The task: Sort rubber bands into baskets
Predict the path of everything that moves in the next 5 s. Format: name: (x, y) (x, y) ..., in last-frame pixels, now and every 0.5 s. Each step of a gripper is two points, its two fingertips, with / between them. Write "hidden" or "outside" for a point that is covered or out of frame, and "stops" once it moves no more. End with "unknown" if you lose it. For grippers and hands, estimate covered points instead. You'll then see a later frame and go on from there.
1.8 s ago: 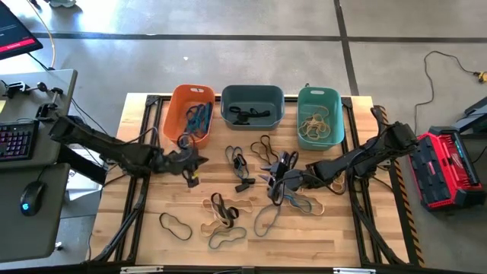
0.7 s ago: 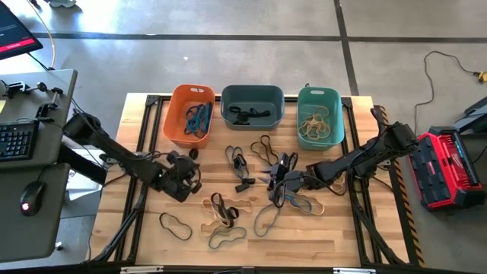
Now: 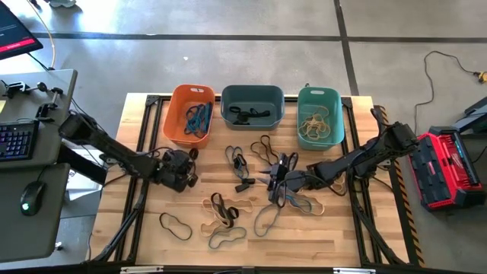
small black rubber band: (193, 155) hidden hidden hidden hidden (218, 176) (225, 171) (226, 170) (226, 172) (230, 166) (234, 157)
robot's left gripper: (194, 163)/(194, 164) (191, 155)/(196, 158) (190, 153)/(195, 157) (190, 156)/(194, 162) (198, 162)/(198, 163) (215, 175)/(215, 175) (221, 171)/(221, 172) (222, 171)/(222, 171) (222, 172)/(222, 172) (221, 172)/(221, 172) (220, 164)/(221, 168)
robot's right gripper: (257, 178)/(259, 172) (257, 179)/(258, 174) (257, 181)/(258, 175) (256, 179)/(258, 174) (256, 179)/(258, 174) (254, 175)/(256, 169) (250, 174)/(251, 168) (238, 177)/(240, 167) (226, 176)/(229, 166) (228, 171)/(228, 170) (229, 169)/(229, 168)

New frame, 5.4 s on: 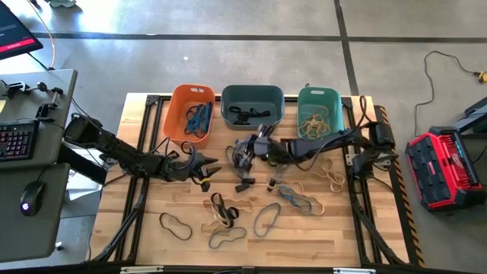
small black rubber band: (238, 149) (243, 126) (244, 116) stops
robot's right gripper: (239, 142)/(239, 142) (255, 111)/(255, 111) (260, 103)/(260, 103) (259, 107)/(259, 107) (260, 110)/(260, 110) (256, 111)/(256, 111) (254, 112)/(256, 111) (252, 115)/(256, 111) (246, 138)/(246, 138) (248, 168)/(249, 165) (246, 170)/(249, 166)

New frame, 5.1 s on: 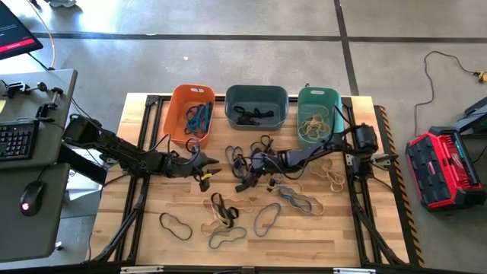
blue rubber band: (240, 162) (240, 161) (236, 158) (237, 162) (237, 166) (236, 167) (232, 168) (218, 147) (210, 126) (207, 121) (204, 120)
robot's left gripper: (219, 163)/(221, 170) (220, 163)/(221, 170) (221, 162)/(223, 170) (229, 157)/(231, 165) (232, 161)/(233, 169) (232, 161)/(234, 168) (230, 161)/(230, 161) (216, 133)/(217, 133) (204, 111)/(204, 111) (195, 105)/(195, 105) (196, 110)/(196, 110)
robot's right gripper: (246, 169)/(249, 167) (249, 161)/(249, 161) (240, 161)/(240, 160) (237, 163)/(237, 163) (236, 166)/(236, 166) (235, 167)/(235, 167) (235, 168)/(235, 168) (237, 165)/(240, 159) (240, 162)/(240, 162) stops

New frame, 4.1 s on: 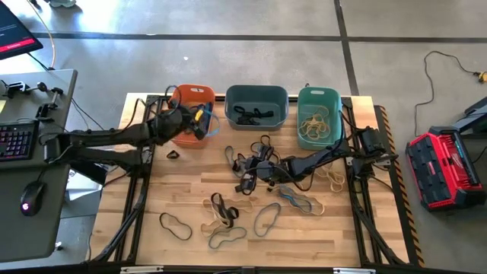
blue rubber band: (209, 123) (206, 121) (203, 119) (201, 118) stops
robot's left gripper: (203, 109)/(203, 109) (195, 105)/(195, 105) (196, 112)/(196, 112) (191, 109)/(192, 110) (192, 106)/(197, 111) (200, 107)/(205, 113) (214, 123)/(217, 129) (214, 124)/(218, 131) (214, 125)/(218, 131) (219, 137)/(221, 145) (220, 147)/(221, 155)
robot's right gripper: (240, 162)/(240, 161) (240, 162)/(240, 162) (240, 162)/(240, 162) (240, 160)/(240, 160) (241, 160)/(241, 160) (245, 171)/(245, 171) (250, 195)/(251, 189) (250, 202)/(251, 196) (251, 200)/(252, 197) (256, 187)/(256, 187) (258, 187)/(259, 185)

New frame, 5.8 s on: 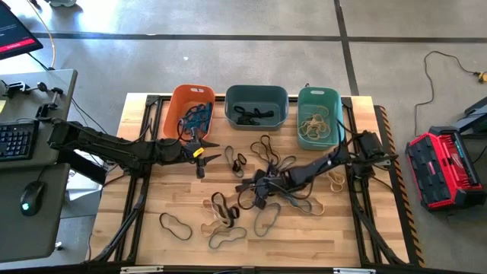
wide tan rubber band: (237, 200) (237, 199) (263, 161) (287, 135) (307, 125) (312, 123) (315, 124) stops
robot's right gripper: (252, 189)/(254, 185) (252, 189)/(252, 189) (268, 156)/(268, 156) (301, 119)/(301, 119) (324, 113)/(324, 113) (327, 122)/(327, 122) (324, 119)/(331, 118) (313, 116)/(314, 116) (281, 142)/(283, 140) (270, 154)/(274, 148) (271, 153)/(274, 149)

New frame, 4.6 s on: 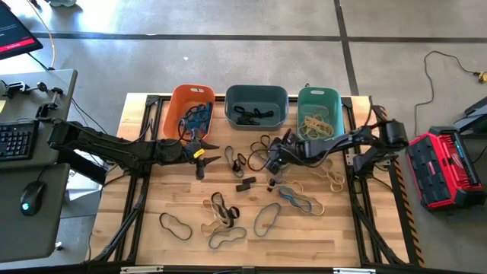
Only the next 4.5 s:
robot's right gripper: (270, 153)/(274, 148) (271, 153)/(273, 149) (262, 147)/(262, 147) (269, 148)/(272, 143) (270, 149)/(273, 145) (268, 151)/(271, 145) (271, 149)/(272, 149) (270, 149)/(273, 145) (272, 148)/(272, 147) (267, 141)/(267, 141)

